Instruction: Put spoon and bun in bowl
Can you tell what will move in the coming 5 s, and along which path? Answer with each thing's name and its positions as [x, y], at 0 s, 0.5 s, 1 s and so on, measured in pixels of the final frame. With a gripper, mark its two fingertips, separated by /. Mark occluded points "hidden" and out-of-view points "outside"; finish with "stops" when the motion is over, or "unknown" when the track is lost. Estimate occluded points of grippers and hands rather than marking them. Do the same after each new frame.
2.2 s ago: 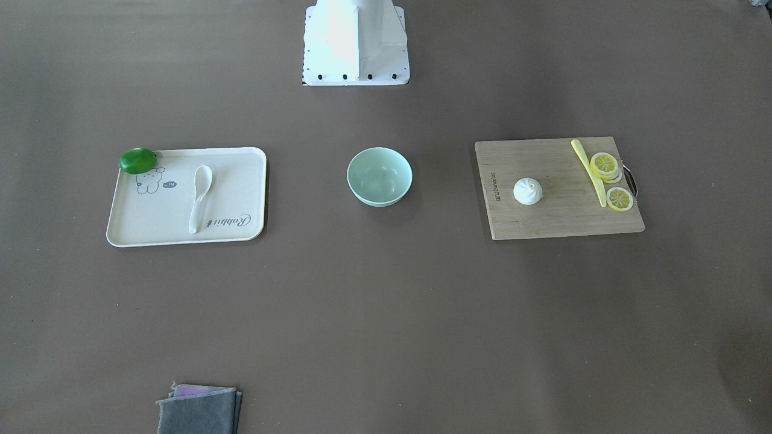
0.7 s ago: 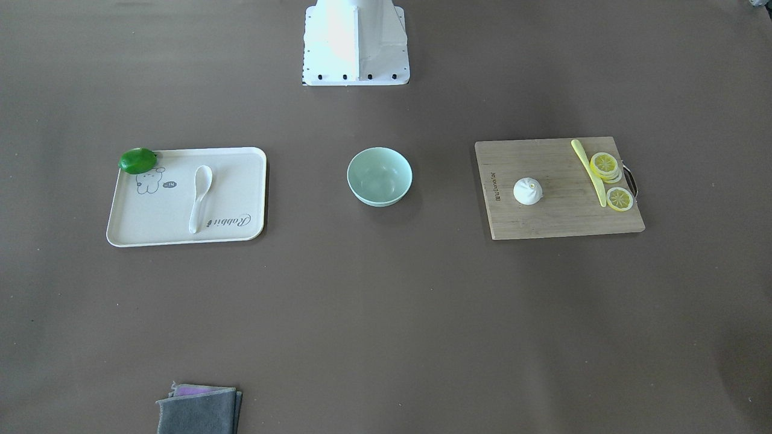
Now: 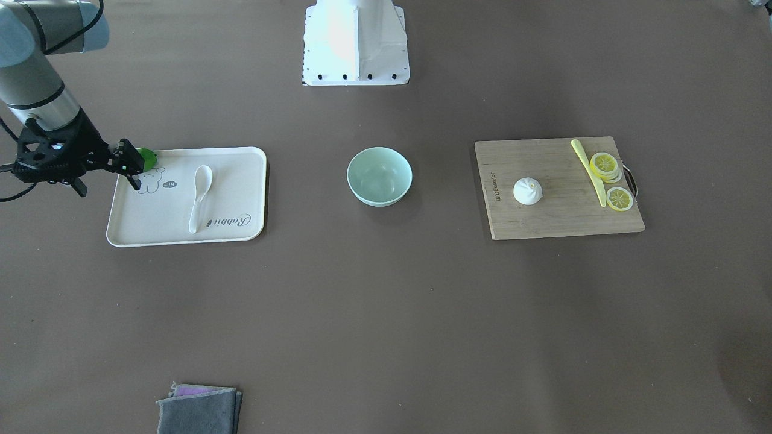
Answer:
white soup spoon: [200, 197] [200, 197] [200, 197] [200, 197] [205, 196] [232, 195] [272, 192] [334, 184] [349, 184] [364, 184] [364, 184]
robot's left gripper: outside outside outside outside outside outside outside outside outside/[768, 155] outside/[764, 156] [727, 184]/[680, 162]
robot's right gripper: [134, 187]/[84, 194] [205, 191]/[162, 190] [214, 199]/[179, 199] [213, 201]/[184, 201] [208, 204]/[191, 203] [221, 204]/[212, 204] [280, 193]/[271, 191] [343, 189]/[336, 186] [361, 175]/[353, 172] [376, 178]/[355, 168] [352, 189]/[307, 177]

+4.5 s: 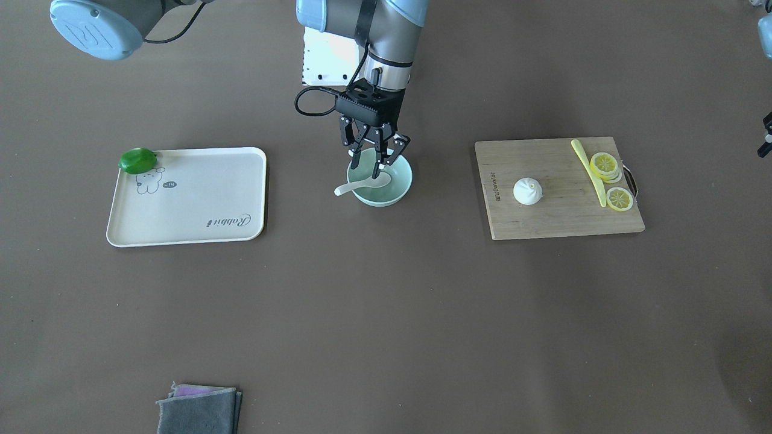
white steamed bun: [527, 190] [527, 190] [527, 190] [527, 190] [517, 189] [471, 181] [424, 172] [407, 171] [400, 172] [393, 174] [393, 174]
robot's left gripper: outside/[764, 156] [727, 184]/[680, 162] [621, 194]/[581, 174] [559, 196]/[521, 180] [534, 197]/[517, 189] [500, 195]/[495, 193] [427, 178]/[422, 176] [384, 162]/[380, 160] [394, 165]/[364, 149] [435, 176]/[396, 162] [542, 206]/[498, 193]
robot's right gripper: [376, 178]/[355, 168] [352, 189]/[307, 177] [250, 205]/[195, 206] [129, 209]/[67, 223] [101, 207]/[37, 224] [87, 206]/[24, 224] [43, 201]/outside [34, 200]/outside [28, 200]/outside outside outside

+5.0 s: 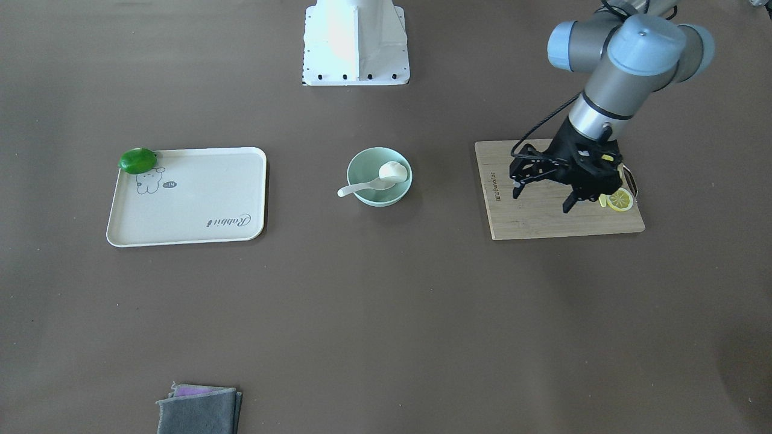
robot's left gripper: [557, 209]/[512, 195] [749, 206]/[692, 188] outside/[770, 154] outside outside outside stops

